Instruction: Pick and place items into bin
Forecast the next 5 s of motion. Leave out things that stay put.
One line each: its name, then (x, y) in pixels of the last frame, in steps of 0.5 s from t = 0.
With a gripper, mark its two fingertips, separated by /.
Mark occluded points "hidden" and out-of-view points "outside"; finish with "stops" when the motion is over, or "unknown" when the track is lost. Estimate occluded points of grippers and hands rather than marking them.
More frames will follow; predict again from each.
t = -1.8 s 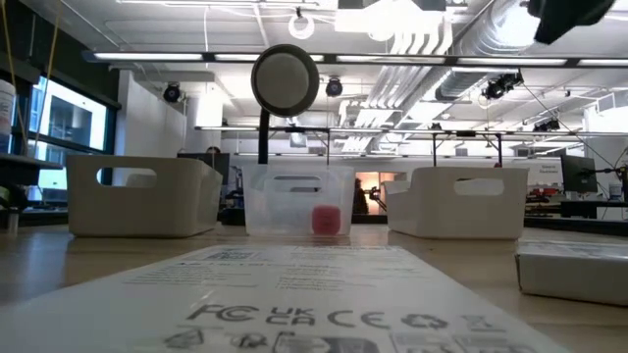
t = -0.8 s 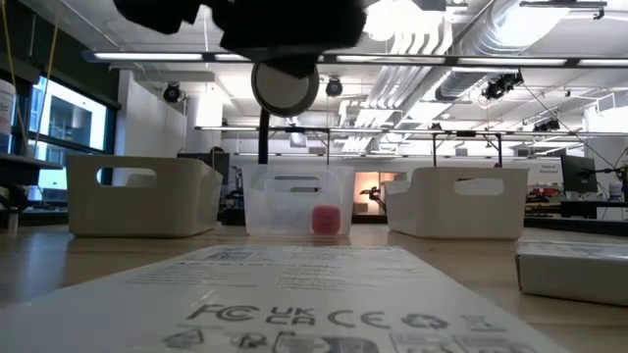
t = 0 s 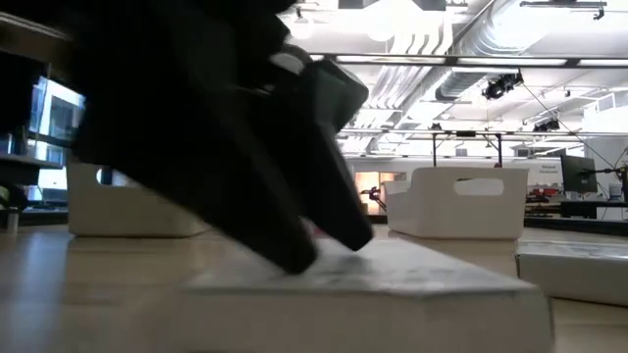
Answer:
flat white cardboard box: (355, 292) (405, 256) (399, 253) stops
robot's left gripper: (357, 209)/(309, 221) (394, 207)/(375, 216) (405, 101)/(395, 80) (288, 158)/(278, 150) (280, 204)/(274, 205) (273, 221)/(260, 228) (278, 227)/(268, 233) (275, 227)/(267, 234) (298, 215)/(294, 222) (299, 235)/(298, 239) (304, 234)/(304, 239)
robot's right gripper: outside outside outside outside (537, 85)/(540, 109) (457, 111)/(486, 139) (452, 164)/(490, 186) (436, 180)/(477, 215) (431, 212)/(469, 248) (424, 216)/(460, 251) (415, 215)/(452, 250)

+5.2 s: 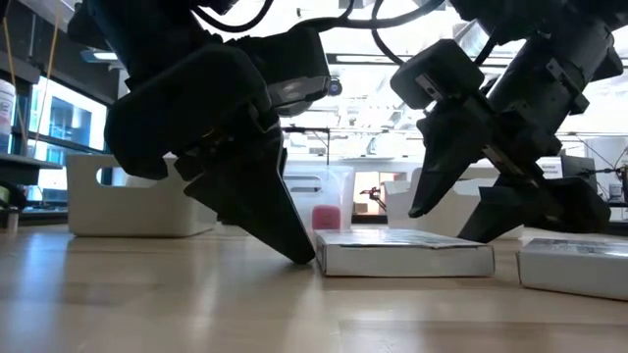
flat white cardboard box: (399, 253) (399, 253) (399, 253) (398, 252) (396, 250) (387, 242) (360, 197) (333, 146) (347, 163) (360, 181) (368, 188)
robot's left gripper: (304, 234)/(304, 239) (304, 235)/(304, 239) (304, 235)/(304, 239) (305, 234)/(305, 239) (303, 235)/(303, 240) (293, 250)/(292, 257) (297, 251)/(297, 257) (305, 249)/(307, 255) (320, 239)/(323, 245) (334, 205)/(338, 207) (341, 149)/(345, 146)
robot's right gripper: (415, 216)/(452, 251) (402, 220)/(441, 259) (403, 224)/(442, 263) (395, 215)/(432, 256) (383, 212)/(419, 256) (381, 180)/(414, 230) (375, 163)/(404, 214) (340, 58)/(359, 124) (387, 146)/(414, 196) (393, 146)/(420, 196) (391, 115)/(419, 172)

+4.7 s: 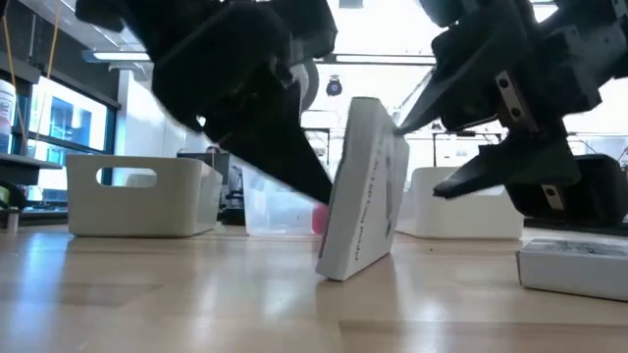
flat white cardboard box: (365, 188) (370, 188) (376, 190) (390, 200) (406, 212) (411, 213) (411, 212) (409, 209) (408, 207) stops
robot's left gripper: (332, 177)/(335, 178) (354, 137)/(359, 132) (371, 119)/(376, 111) (381, 106)/(385, 96) (353, 137)/(353, 133) (289, 183)/(279, 187) (300, 224)/(290, 230) (326, 224)/(322, 229) (332, 220)/(332, 224) (334, 216)/(334, 220) (336, 214)/(336, 218)
robot's right gripper: (401, 133)/(430, 189) (382, 107)/(410, 165) (377, 115)/(405, 169) (384, 151)/(412, 196) (398, 174)/(403, 182) (404, 175)/(411, 185) (403, 173)/(411, 185) (398, 167)/(406, 179) (394, 160)/(403, 175) stops

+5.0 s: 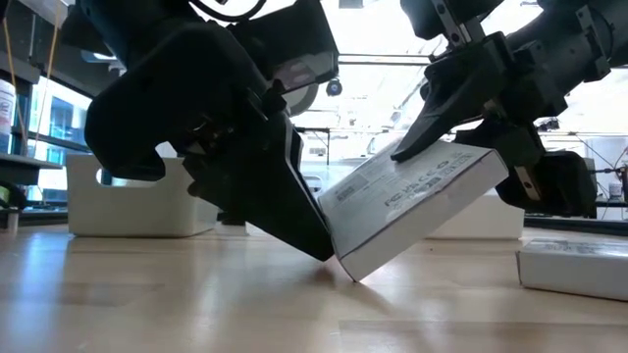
flat white cardboard box: (409, 204) (408, 204) (406, 192) (426, 153) (452, 108) (466, 91) (462, 119) (451, 153) (446, 183) (447, 196) (451, 199)
robot's left gripper: (336, 214)/(336, 218) (335, 214)/(335, 218) (304, 231)/(299, 238) (274, 183)/(264, 186) (274, 152)/(264, 152) (284, 135)/(275, 134) (339, 80)/(336, 71) (342, 76)/(340, 68) (340, 80)/(337, 72) stops
robot's right gripper: (395, 158)/(404, 175) (396, 160)/(403, 173) (395, 157)/(402, 171) (413, 97)/(418, 108) (452, 53)/(456, 61) (477, 81)/(481, 86) (466, 105)/(470, 109) (445, 141)/(450, 145) (433, 173)/(438, 176) (435, 179)/(443, 183) (427, 160)/(445, 168)

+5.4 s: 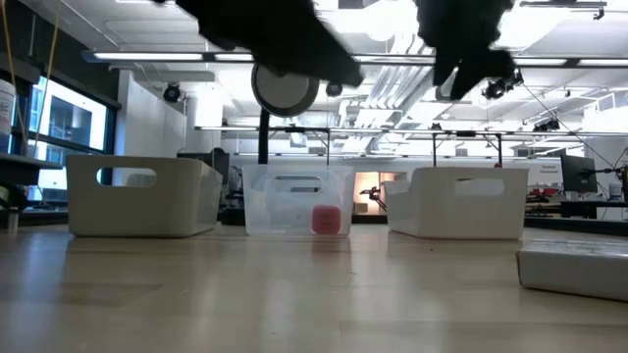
flat white cardboard box: (590, 269) (590, 269) (590, 269) (590, 269) (590, 269) (582, 270) (575, 270) (562, 268) (549, 265) (538, 262) (542, 262)
robot's left gripper: (358, 53)/(354, 43) (402, 33)/(393, 18) outside outside outside outside (624, 231)/outside (489, 215)/(496, 233) (471, 201)/(475, 215) (439, 184)/(438, 190) (420, 201)/(425, 203)
robot's right gripper: (435, 91)/(450, 105) (575, 54)/(581, 88) outside outside outside outside outside outside outside outside (607, 176)/outside

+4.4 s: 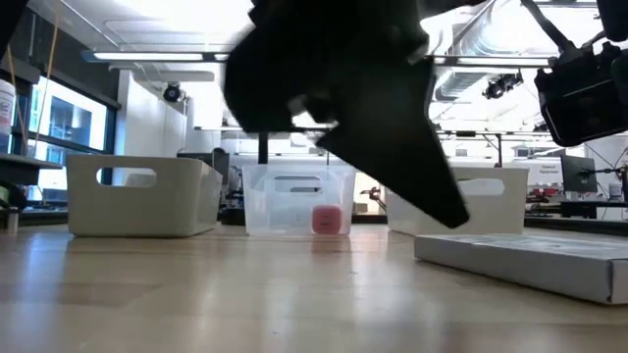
robot's left gripper: (461, 172)/(463, 180) (419, 201)/(423, 203) (420, 202)/(426, 202) (441, 201)/(451, 198) (460, 235)/(478, 233) (454, 235)/(469, 236) (447, 232)/(462, 236) (440, 232)/(452, 237) (430, 236)/(441, 243) (448, 178)/(461, 178) (465, 185)/(482, 184)
robot's right gripper: outside (626, 176)/outside outside outside outside (611, 194)/outside (616, 211)/outside (597, 239)/outside (609, 227)/outside (616, 231)/outside (615, 231)/outside

